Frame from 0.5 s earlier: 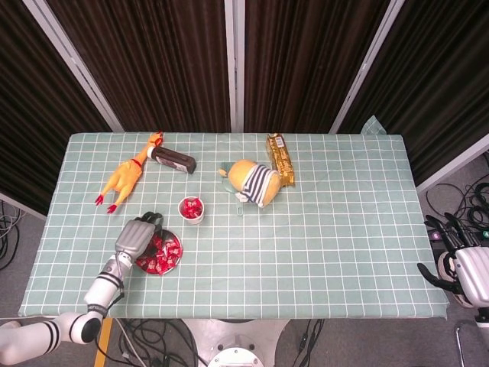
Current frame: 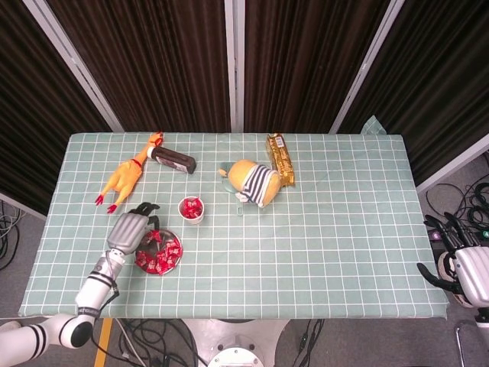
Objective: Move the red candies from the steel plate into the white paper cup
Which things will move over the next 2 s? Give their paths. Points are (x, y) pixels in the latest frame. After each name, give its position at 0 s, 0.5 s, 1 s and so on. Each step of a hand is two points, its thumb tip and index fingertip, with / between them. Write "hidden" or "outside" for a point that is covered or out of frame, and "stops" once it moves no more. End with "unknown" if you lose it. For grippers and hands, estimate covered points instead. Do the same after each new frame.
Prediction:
red wrapped candy: (156, 235) (176, 212) (188, 205) stops
left robot hand: (150, 237)/(157, 229) (175, 217)/(178, 206) (185, 210)/(190, 195) (169, 208)/(174, 184) (142, 207)/(146, 175)

